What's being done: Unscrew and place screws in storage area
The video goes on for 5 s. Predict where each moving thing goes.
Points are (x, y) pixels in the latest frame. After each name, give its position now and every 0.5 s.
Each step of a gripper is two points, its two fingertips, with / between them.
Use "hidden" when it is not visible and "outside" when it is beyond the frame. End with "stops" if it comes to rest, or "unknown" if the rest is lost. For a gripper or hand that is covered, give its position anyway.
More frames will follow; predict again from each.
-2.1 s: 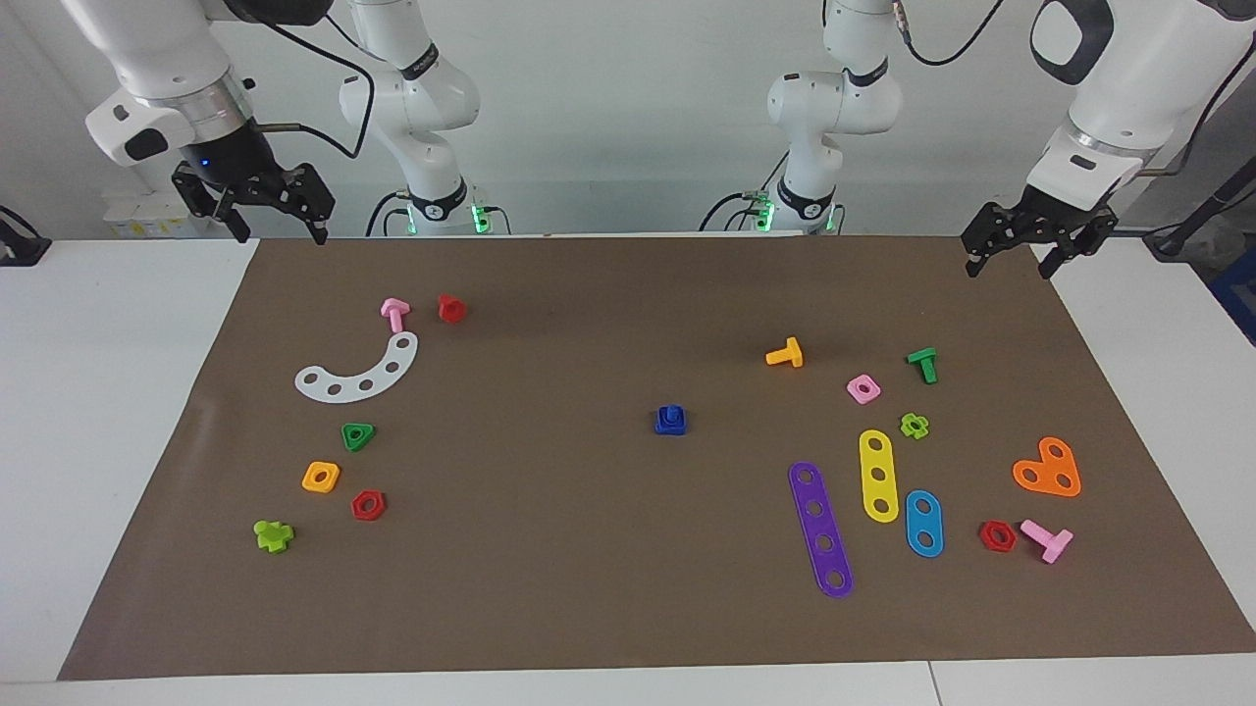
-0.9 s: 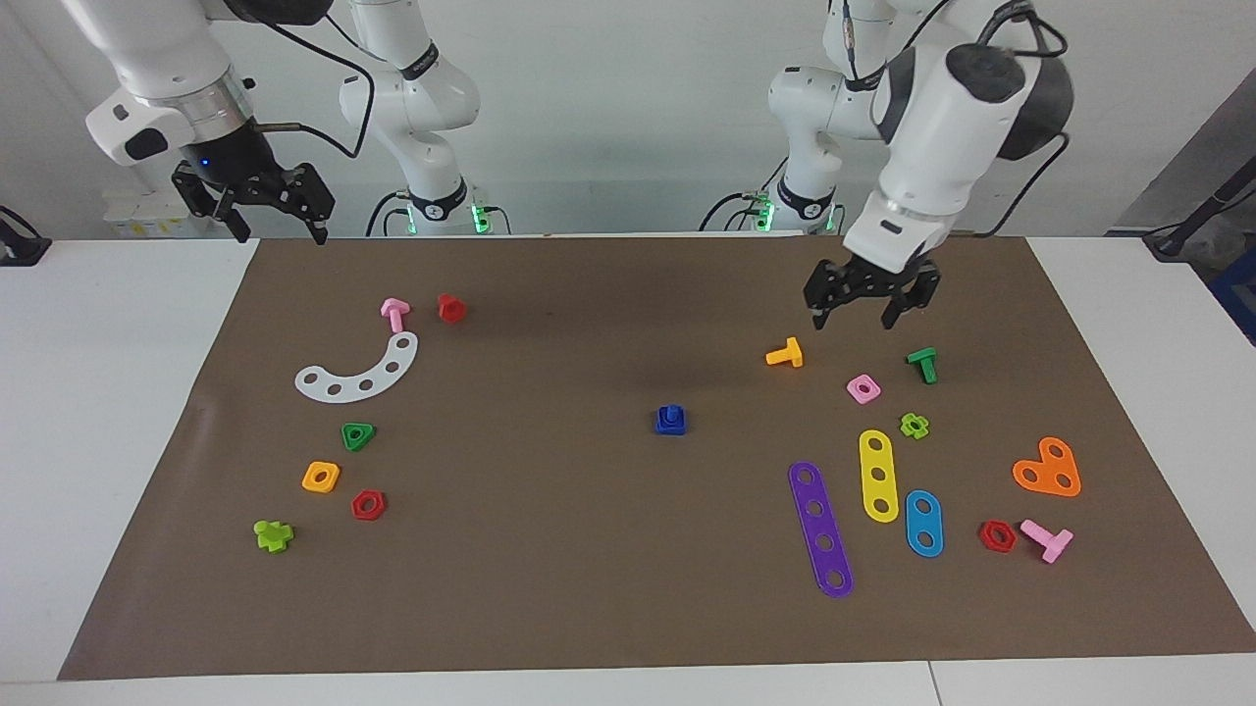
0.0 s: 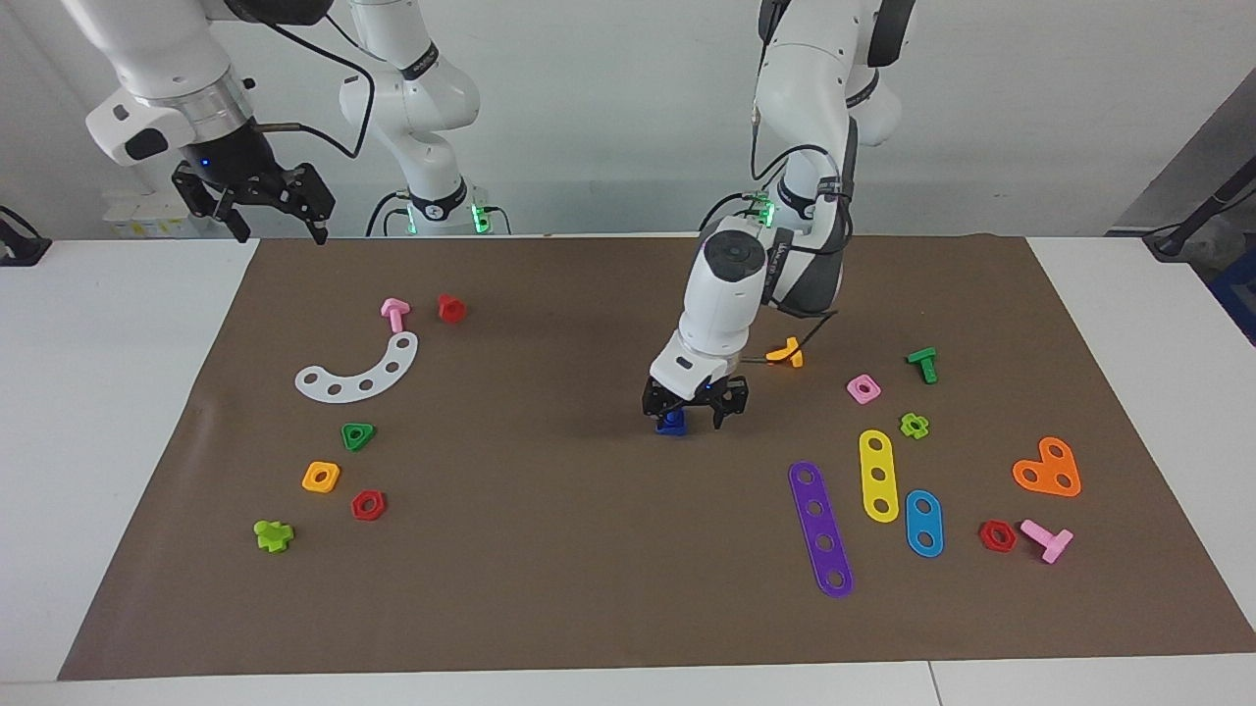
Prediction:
blue square nut: (671, 418) (671, 418) (671, 418) (671, 418) (674, 418) (726, 418) (801, 415) stops
robot's left gripper: (661, 425)/(713, 424) (646, 419)/(694, 419) (648, 417)/(686, 417) (656, 419)/(682, 419) (656, 418)/(683, 418) (713, 418)/(741, 415) (796, 406)/(822, 403) (787, 409)/(812, 406) (778, 407)/(827, 403) (886, 391)/(940, 386) (988, 330)/(1045, 329)
robot's right gripper: (246, 236)/(318, 238) (246, 236)/(318, 238) (246, 236)/(318, 238) (246, 236)/(318, 238) (246, 236)/(318, 238) (246, 236)/(318, 238) (246, 236)/(318, 238) (255, 237)/(328, 238) (403, 294)/(472, 292) (580, 384)/(640, 386) (643, 434)/(699, 435)

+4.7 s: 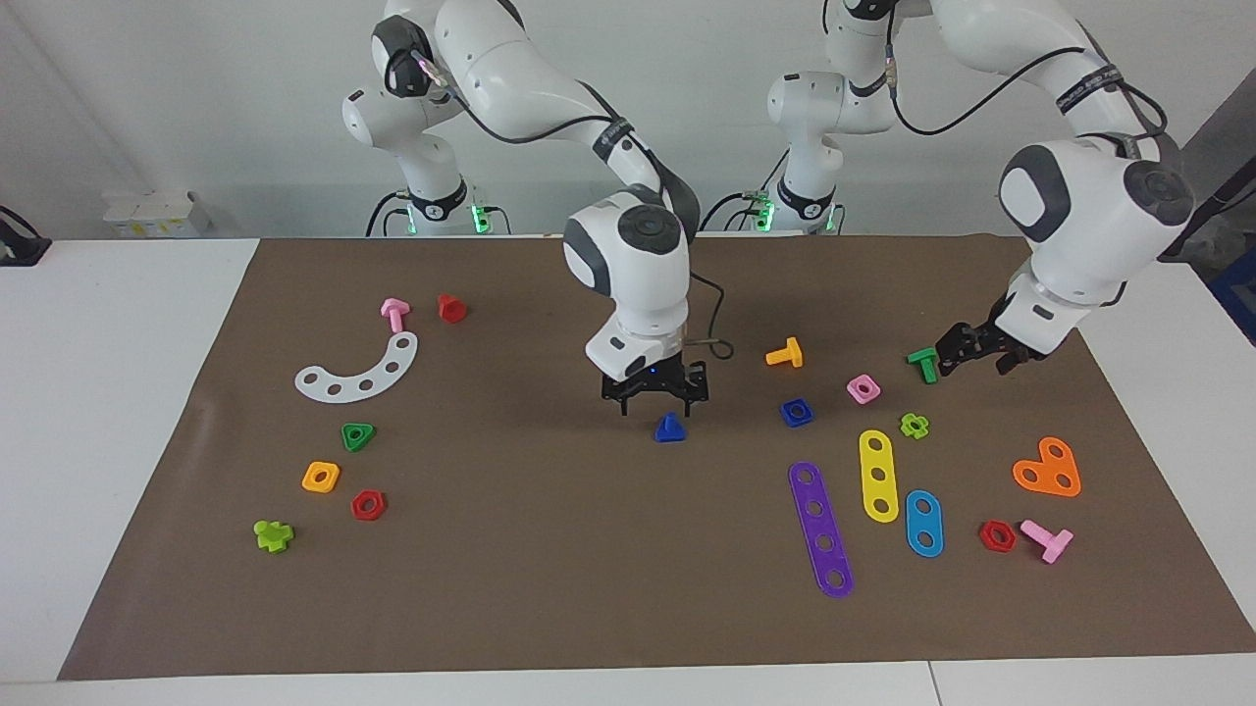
blue triangular-head screw: (671, 428) (671, 428) (671, 428) (671, 428) (645, 432) (467, 425) (399, 424) (396, 431) stops
robot's left gripper: (952, 367)/(1006, 365) (996, 289)/(1057, 289) (976, 266)/(1042, 267) stops
robot's right gripper: (628, 414)/(685, 415) (643, 433)/(693, 433) (653, 428)/(688, 428) (661, 429)/(678, 429) (653, 431)/(664, 431) (453, 423)/(466, 423) (385, 422)/(396, 422) (389, 427)/(400, 427) (341, 400)/(397, 401) (256, 272)/(325, 277) (240, 219)/(312, 224)

